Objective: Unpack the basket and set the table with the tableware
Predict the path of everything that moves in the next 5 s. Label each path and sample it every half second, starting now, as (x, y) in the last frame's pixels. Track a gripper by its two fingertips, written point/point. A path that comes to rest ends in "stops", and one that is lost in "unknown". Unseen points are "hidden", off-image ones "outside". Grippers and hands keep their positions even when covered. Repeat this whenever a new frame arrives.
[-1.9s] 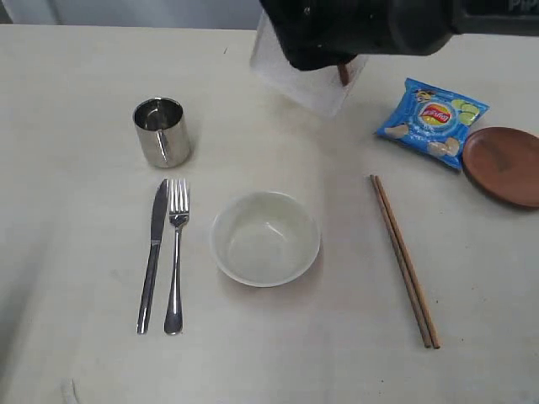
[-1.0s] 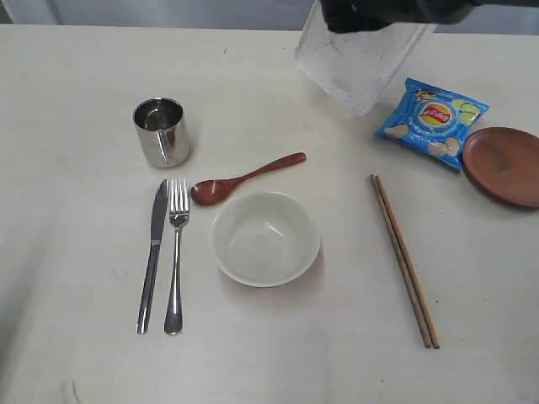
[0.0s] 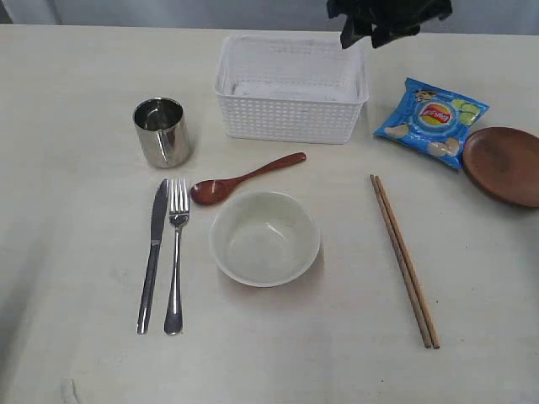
red-brown wooden spoon: (244, 178) (244, 178) (244, 178) (244, 178) (243, 174) (243, 170) (255, 173) stops
robot's right gripper: (342, 43)/(373, 44) (289, 114)/(298, 94) (284, 173)/(282, 148) (285, 177)/(281, 153) (293, 182)/(286, 154) (288, 170)/(286, 161) (299, 172)/(297, 163) (298, 150)/(297, 147) (296, 173)/(294, 151) (300, 178)/(297, 157) (303, 196)/(303, 194)

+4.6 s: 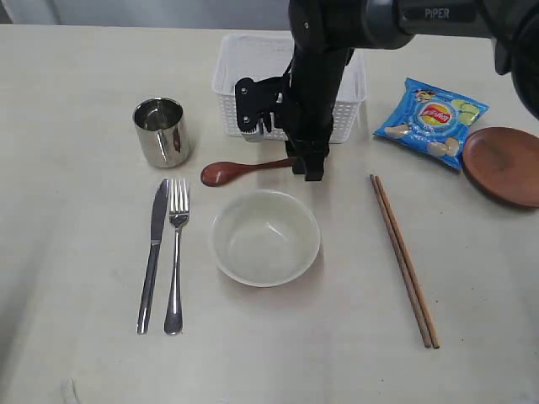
white plastic basket: (290, 88) (286, 91) (283, 94) (281, 101) (282, 104) (283, 85) (284, 80) stops
red-brown wooden spoon: (257, 167) (257, 171) (258, 174) (259, 178) stops
robot's right gripper: (299, 177)/(297, 156) (305, 197)/(305, 197) (288, 125)/(288, 125) (290, 117)/(290, 117) (279, 118)/(279, 118) (290, 124)/(290, 124) (260, 178)/(262, 163) (213, 169)/(220, 144) (213, 196)/(219, 167) (210, 202)/(218, 172) (224, 200)/(230, 173)

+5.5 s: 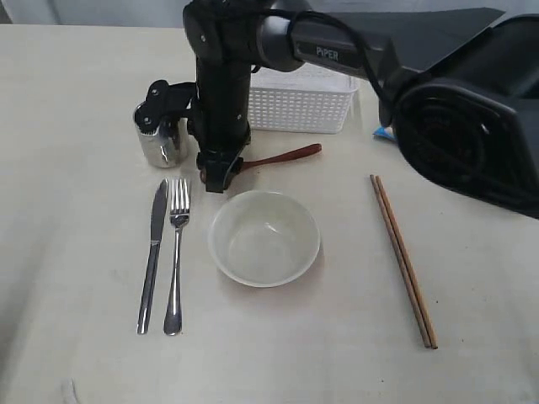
red-brown wooden spoon: (258, 163) (265, 132) (295, 147) (311, 211) (296, 226) (297, 227) (295, 231) stops
wooden chopstick: (407, 262) (407, 262) (407, 262) (407, 262) (407, 262) (407, 262) (407, 262) (407, 262) (407, 262) (409, 262) (420, 260)
wooden chopstick: (400, 261) (400, 261) (400, 261) (400, 261) (400, 261) (400, 261) (400, 261) (400, 261) (400, 261) (402, 261) (411, 258)
robot's right gripper: (219, 189)/(224, 161) (226, 159)/(230, 130) (258, 168)/(264, 137) (258, 240)/(264, 206) (248, 252)/(255, 217) (244, 251)/(257, 207) (261, 228)/(276, 193) (423, 187)/(448, 180) (388, 257)/(430, 250) (397, 265)/(419, 261) (405, 251)/(417, 249)

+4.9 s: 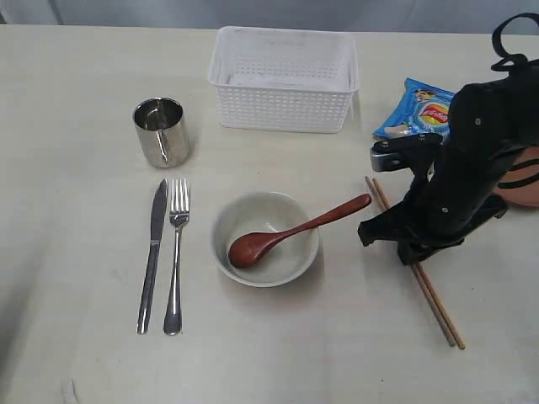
wooden chopstick: (419, 263) (425, 248) (428, 247) (426, 255) (424, 258) (425, 257) (428, 256) (398, 219) (367, 182) (277, 204) (275, 226)
wooden chopstick: (410, 261) (416, 246) (419, 244) (412, 255) (408, 260) stops
robot's right gripper: (405, 258)/(416, 256) (413, 234)/(425, 232) (417, 246)/(429, 244) (402, 249)/(443, 239) (415, 244)/(441, 238) (423, 264)/(447, 258) (422, 264)/(438, 261) (434, 251)/(440, 249) (455, 164)/(462, 163) (268, 208)/(275, 207) (256, 237)/(262, 237)

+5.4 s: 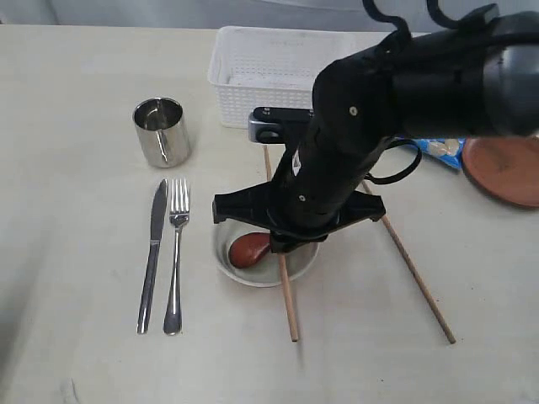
wooden chopstick: (280, 242) (283, 238) (256, 242) (229, 246) (224, 247) (224, 246) (235, 242) (249, 238) stops
robot's right gripper: (275, 244)/(282, 243) (279, 240)/(286, 239) (262, 207)/(302, 203) (229, 206)/(271, 199) (191, 218)/(231, 206) (207, 236)/(244, 223) (237, 234)/(270, 218) (243, 239)/(276, 223) (235, 225)/(271, 208) (429, 172)/(472, 167) (396, 247)/(428, 242)

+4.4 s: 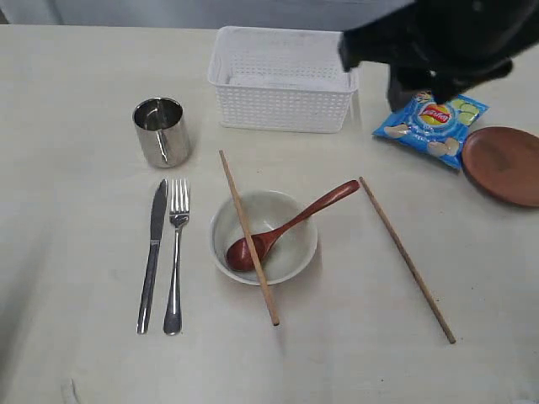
wooden chopstick: (408, 260) (408, 260) (408, 260) (409, 259) (419, 245) (382, 234) (311, 228) (272, 211) (264, 223) (262, 235) (262, 236)
robot's right gripper: (393, 105)/(439, 99) (399, 237)/(433, 233) (395, 260)/(424, 251) (399, 260)/(406, 256) (408, 256)/(412, 255) (401, 172)/(406, 171) (294, 204)/(299, 203) (268, 210)/(273, 209) (258, 214)/(263, 213) (254, 224)/(258, 223) (238, 213)/(267, 210)

